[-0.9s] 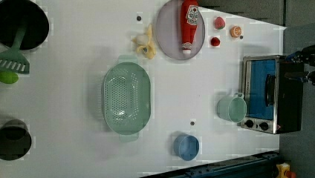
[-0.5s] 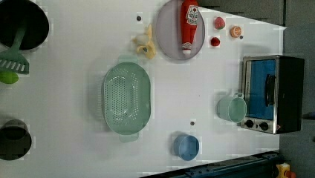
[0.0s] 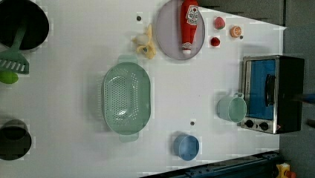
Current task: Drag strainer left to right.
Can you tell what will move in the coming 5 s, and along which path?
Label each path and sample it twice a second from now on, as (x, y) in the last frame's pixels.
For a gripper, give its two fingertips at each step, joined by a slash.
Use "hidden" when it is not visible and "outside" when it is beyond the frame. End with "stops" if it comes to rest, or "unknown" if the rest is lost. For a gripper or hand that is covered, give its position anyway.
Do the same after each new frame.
green oval strainer: (127, 98) (127, 98) (127, 98) (127, 98) (129, 100) (134, 101) (143, 101) (164, 98) (184, 92) (199, 91) (205, 93)
black robot gripper: outside (163, 116)/(180, 142) (135, 104)/(146, 130) (128, 96)/(133, 120) (132, 94)/(136, 118) (139, 92)/(142, 116) (147, 91)/(150, 114) (165, 88)/(167, 110) (186, 83)/(186, 104) (199, 83)/(200, 103) (211, 85)/(214, 105)

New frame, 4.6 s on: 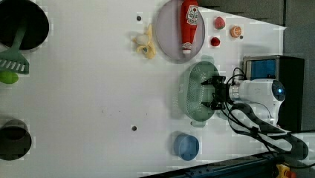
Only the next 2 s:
green oval strainer: (201, 91) (205, 93) (209, 94) (213, 95) (213, 95)
black robot gripper: (201, 84)/(201, 103) (212, 85)/(216, 105) (223, 87)/(230, 107) (233, 89)/(243, 109) outside

